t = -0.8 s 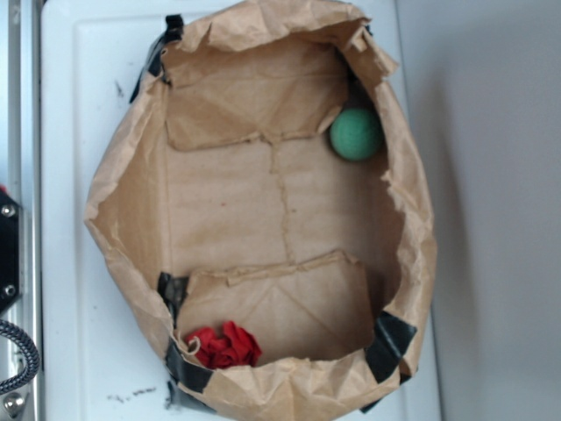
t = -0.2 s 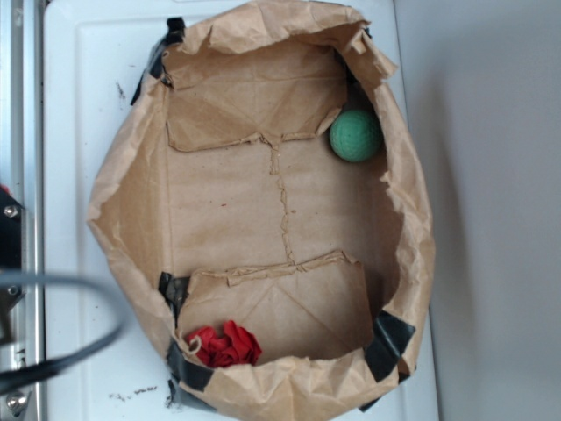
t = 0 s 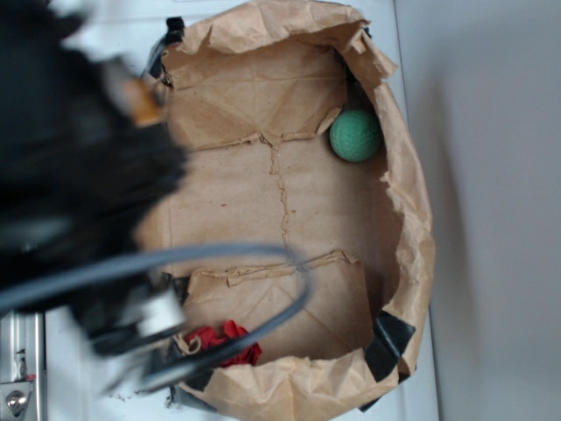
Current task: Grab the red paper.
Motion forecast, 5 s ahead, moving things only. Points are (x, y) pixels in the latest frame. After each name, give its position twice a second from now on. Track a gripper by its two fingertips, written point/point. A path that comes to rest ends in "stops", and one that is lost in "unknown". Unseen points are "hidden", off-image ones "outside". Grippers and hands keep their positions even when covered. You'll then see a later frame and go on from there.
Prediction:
green ball: (356, 135) (356, 135) (356, 135) hidden hidden hidden hidden hidden (297, 157) stops
black robot gripper: (149, 110)/(167, 307) (227, 117)/(277, 224) (261, 146)/(328, 198) (231, 208)/(288, 260) (228, 268)/(284, 311) (229, 285)/(283, 326) (253, 300)/(279, 325) (249, 279)/(290, 327) (232, 269)/(274, 323) (193, 309)/(231, 351) (202, 332)/(237, 366)

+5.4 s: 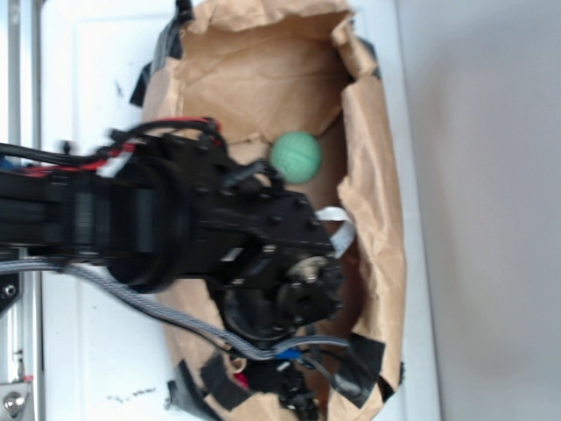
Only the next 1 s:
crumpled red paper: (239, 362) (240, 361) (282, 325)
black robot gripper: (221, 340)/(253, 370) (234, 352)/(252, 368) (267, 303)/(284, 316)

